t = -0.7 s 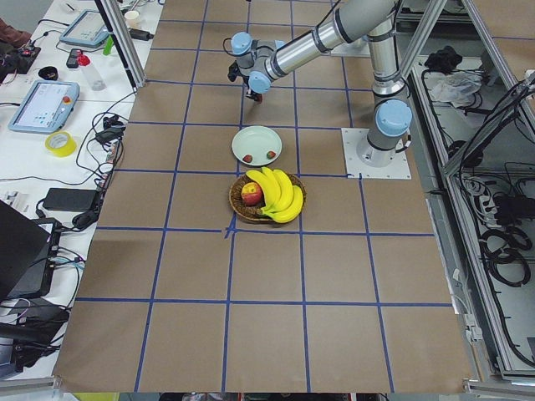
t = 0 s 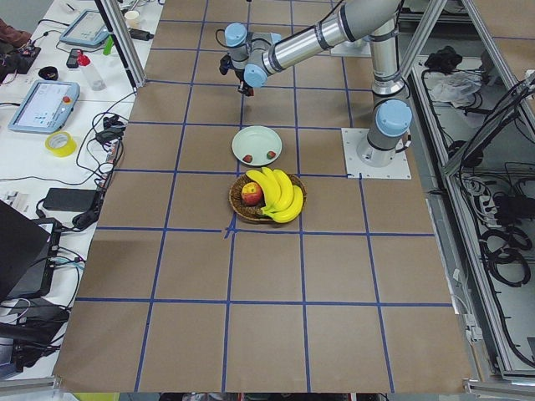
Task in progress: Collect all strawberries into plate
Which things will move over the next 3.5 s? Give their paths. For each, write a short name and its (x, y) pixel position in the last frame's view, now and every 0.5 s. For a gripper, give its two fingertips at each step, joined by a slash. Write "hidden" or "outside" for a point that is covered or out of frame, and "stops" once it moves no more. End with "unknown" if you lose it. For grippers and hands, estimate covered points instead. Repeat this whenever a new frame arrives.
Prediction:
red strawberry: (250, 93) (245, 112) (241, 131) (242, 142) (242, 151) stops
robot's left gripper: (248, 97)/(250, 91) (236, 115)/(237, 109) (242, 136)/(244, 129) (237, 133)/(241, 116) (233, 103)/(236, 87) (250, 81)/(249, 65) (259, 75)/(258, 59) (262, 78)/(261, 62)

